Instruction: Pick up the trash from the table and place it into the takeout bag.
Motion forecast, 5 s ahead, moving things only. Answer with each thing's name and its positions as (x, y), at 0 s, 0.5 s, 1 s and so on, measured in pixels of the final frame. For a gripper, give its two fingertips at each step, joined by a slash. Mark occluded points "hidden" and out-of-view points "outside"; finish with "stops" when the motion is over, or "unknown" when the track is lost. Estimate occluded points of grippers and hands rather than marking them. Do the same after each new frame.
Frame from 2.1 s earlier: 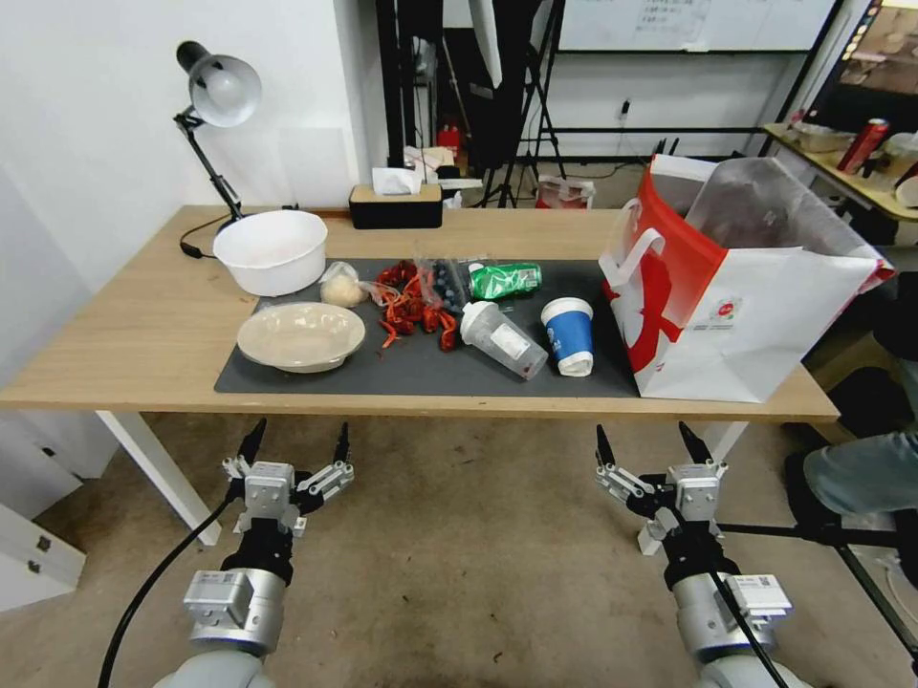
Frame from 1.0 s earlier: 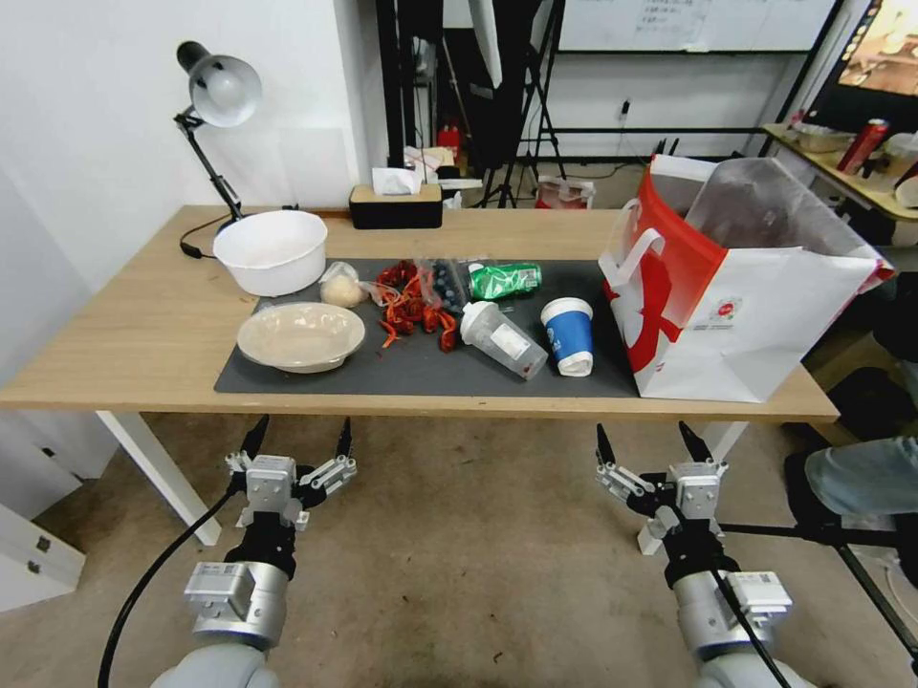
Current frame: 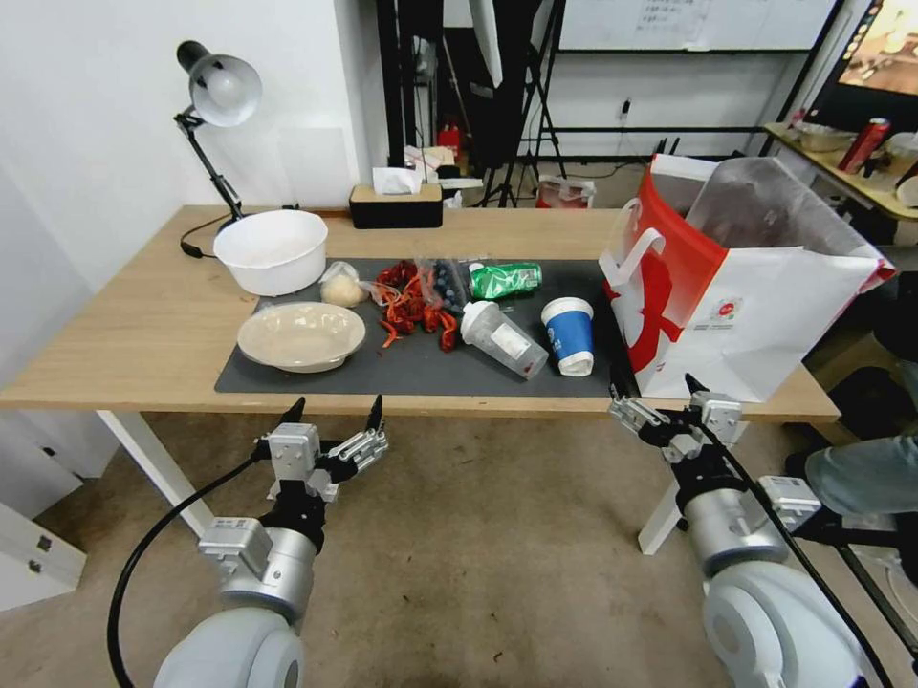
blue paper cup: (569, 335) (569, 335) (569, 335) (572, 315) (628, 240) (757, 125) (757, 169) hidden hidden hidden hidden
robot's right gripper: (684, 374)/(613, 367) (637, 349)/(579, 343) (598, 351)/(556, 345) (584, 350)/(573, 348) (594, 266)/(592, 266) (760, 158)/(758, 157) (784, 195)/(757, 183) (764, 181)/(706, 157) (678, 316)/(600, 325) (675, 409)/(601, 413) (656, 380)/(588, 384)

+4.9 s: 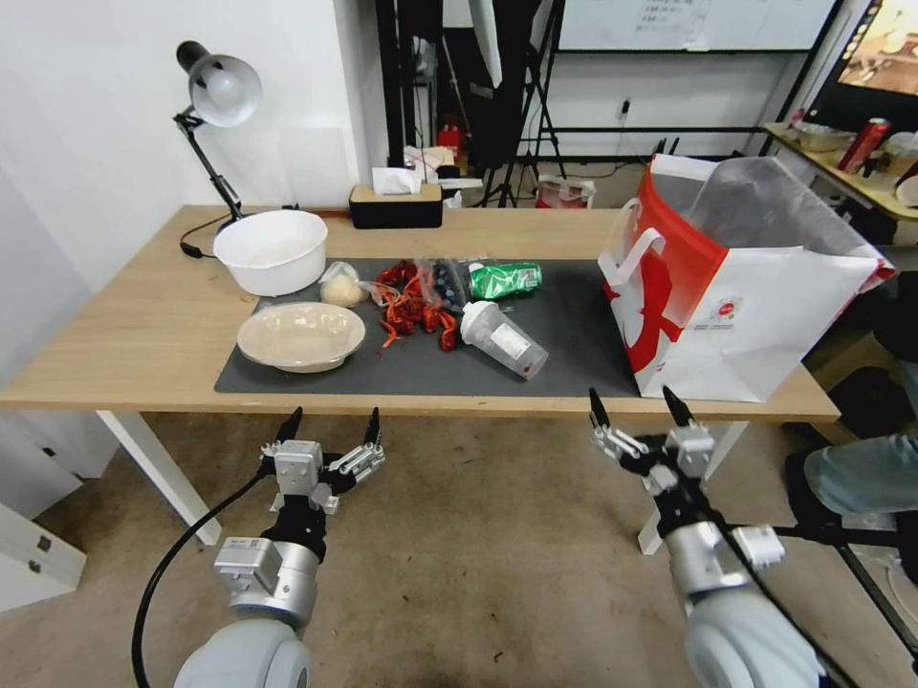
clear plastic cup: (502, 338) (502, 338) (502, 338) (502, 338) (493, 321) (535, 247) (697, 103) hidden hidden hidden hidden
robot's right gripper: (667, 395)/(596, 398) (606, 348)/(548, 358) (559, 351)/(509, 365) (537, 345)/(495, 357) (519, 350)/(493, 357) (549, 268)/(520, 273) (783, 155)/(739, 148) (826, 199)/(746, 188) (724, 172)/(656, 165) (671, 306)/(593, 321) (661, 401)/(587, 406)

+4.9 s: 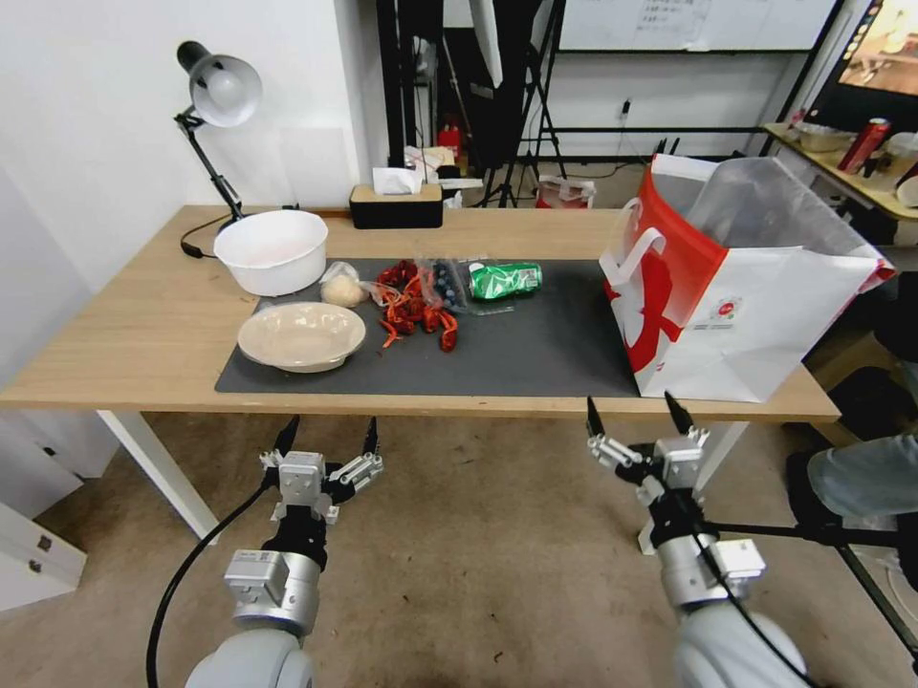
robot's left gripper: (301, 418)/(374, 420) (297, 419)/(371, 420) (298, 419)/(372, 420) (299, 421)/(372, 423) (294, 425)/(367, 426) (294, 429)/(366, 429) (293, 432)/(366, 432) stops
robot's right gripper: (665, 391)/(591, 397) (658, 403)/(585, 408) (646, 372)/(575, 372) (607, 314)/(542, 311) (558, 269)/(500, 261) (529, 267)/(479, 243) (548, 261)/(506, 230) (544, 282)/(502, 254) (538, 289)/(497, 263) (521, 282)/(500, 269) (507, 275)/(505, 274)

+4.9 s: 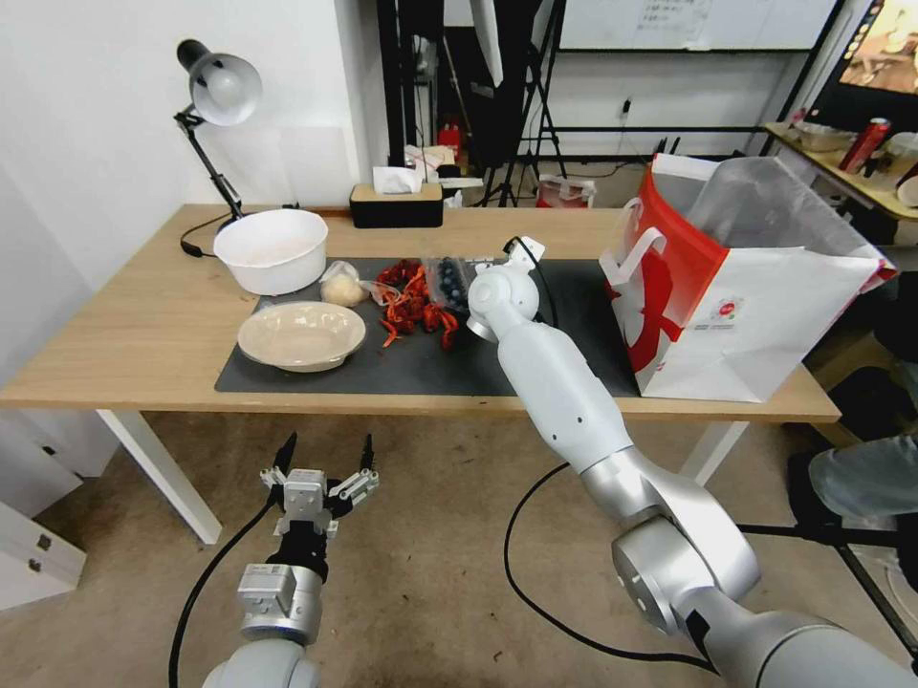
green soda can: hidden hidden (555, 150) (698, 120) (771, 131) hidden hidden hidden hidden hidden hidden
robot's right gripper: (510, 277)/(505, 275) (476, 223)/(476, 223) (571, 140)/(571, 140) (719, 137)/(719, 137) (779, 146)/(779, 146) (812, 160)/(779, 148) (716, 145)/(651, 124) (641, 254)/(566, 263) (688, 361)/(611, 364) (689, 425)/(615, 421) (682, 422)/(608, 417)

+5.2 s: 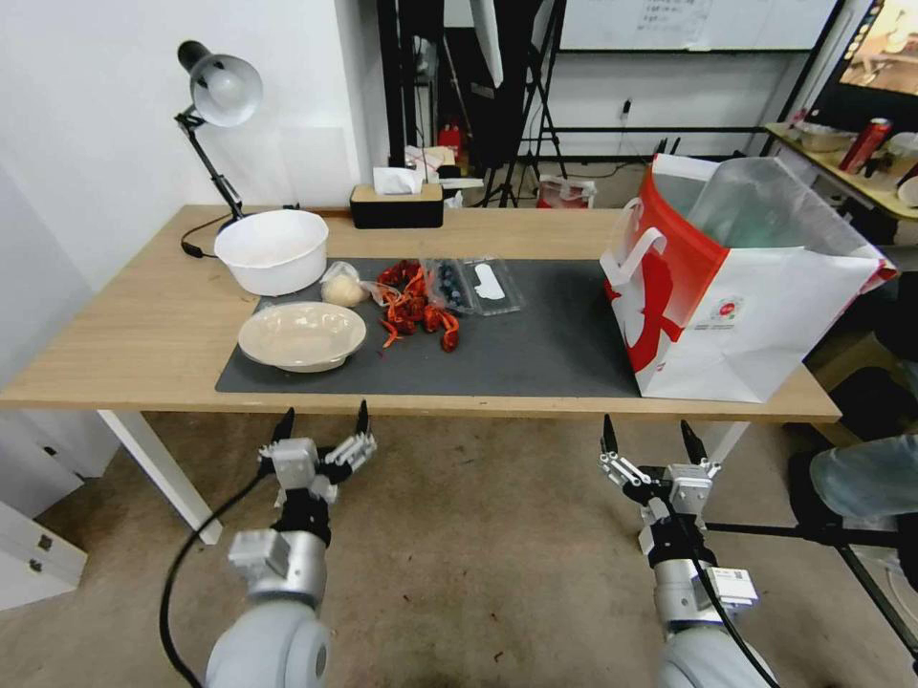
beige oval bowl: (301, 337) (301, 337) (301, 337) (301, 335) (316, 337) (331, 306) (380, 267) (438, 227) (495, 187) (611, 133) (725, 100)
robot's left gripper: (296, 410)/(364, 401) (284, 385)/(332, 355) (272, 375)/(318, 345) (270, 368)/(304, 348) (285, 356)/(293, 351) (299, 307)/(299, 307) (326, 245)/(326, 245) (393, 212)/(393, 212) (468, 173)/(468, 173) (598, 121)/(599, 121) (710, 71)/(711, 71)

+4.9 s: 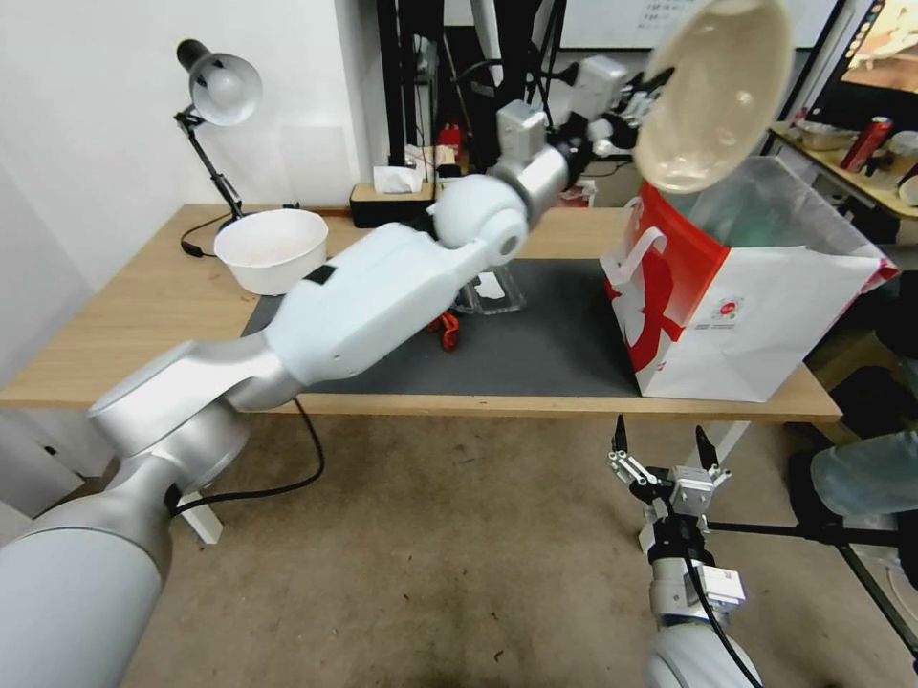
beige oval bowl: (713, 90) (775, 139) (724, 251) hidden hidden hidden hidden hidden hidden hidden hidden
robot's left gripper: (686, 66)/(686, 66) (741, 113)/(742, 113) (719, 113)/(755, 128) (588, 106)/(658, 120) (473, 159)/(531, 169) (405, 206)/(460, 213) (362, 247)/(417, 255) (320, 285)/(379, 294) (290, 334)/(350, 341) (269, 375)/(332, 381) (267, 404)/(330, 410)
robot's right gripper: (696, 428)/(621, 417) (696, 429)/(621, 418) (696, 428)/(620, 418) (695, 427)/(619, 417) (686, 427)/(612, 418) (684, 431)/(610, 422) (685, 432)/(611, 423) (684, 435)/(610, 426) (679, 436)/(606, 427) stops

